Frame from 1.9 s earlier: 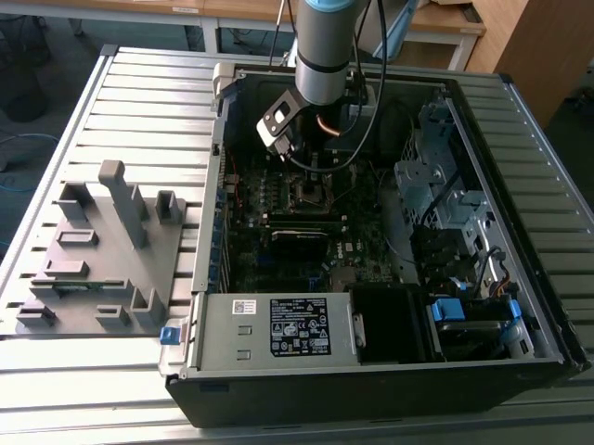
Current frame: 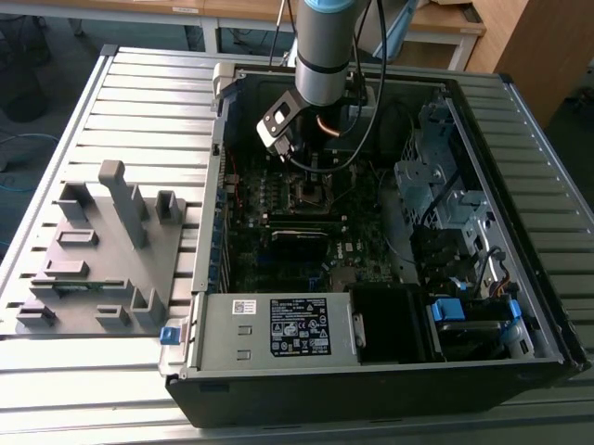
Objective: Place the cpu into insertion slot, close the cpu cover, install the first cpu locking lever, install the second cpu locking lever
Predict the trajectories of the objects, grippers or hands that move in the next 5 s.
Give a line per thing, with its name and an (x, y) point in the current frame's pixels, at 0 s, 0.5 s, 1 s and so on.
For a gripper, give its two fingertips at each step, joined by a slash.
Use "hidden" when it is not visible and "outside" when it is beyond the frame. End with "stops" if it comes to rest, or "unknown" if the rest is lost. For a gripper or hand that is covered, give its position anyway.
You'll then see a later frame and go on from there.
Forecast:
black robot gripper: (308, 195)/(308, 188) (308, 194)/(308, 187) (308, 192)/(308, 185) (309, 188)/(309, 181) (309, 184)/(309, 178) (309, 182)/(309, 176) stops

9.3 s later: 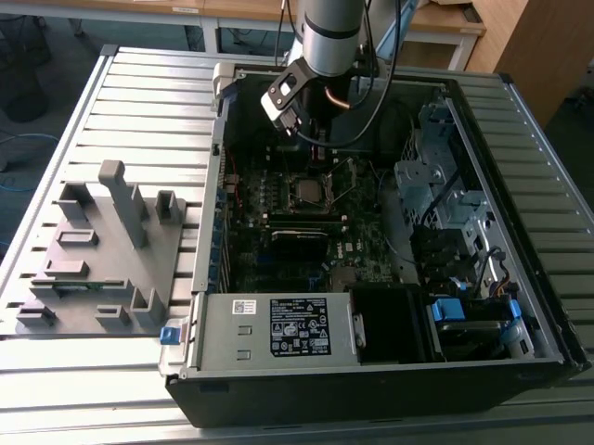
black robot gripper: (314, 175)/(314, 169) (315, 174)/(315, 168) (316, 173)/(316, 167) (316, 172)/(316, 166) (317, 170)/(317, 164) (317, 170)/(317, 163) (317, 170)/(317, 163) (318, 170)/(318, 163) (318, 170)/(318, 163) (320, 170)/(320, 163) (326, 170)/(326, 163)

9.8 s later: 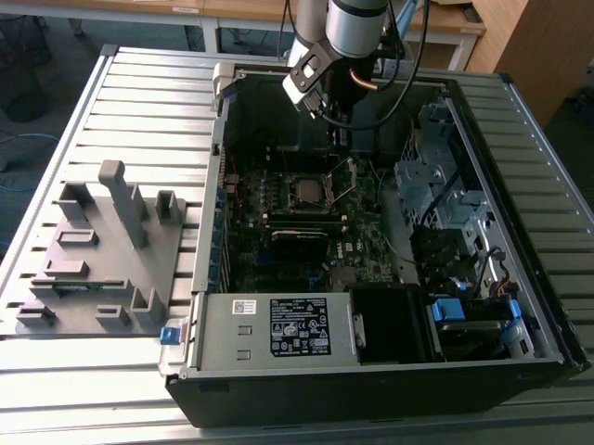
black robot gripper: (334, 163)/(334, 157) (335, 163)/(335, 157) (335, 163)/(335, 157) (336, 163)/(336, 157) (337, 163)/(337, 157) (338, 163)/(338, 157) (339, 163)/(339, 157) (340, 163)/(340, 157) (341, 163)/(341, 157) (344, 164)/(344, 157) (346, 164)/(346, 158)

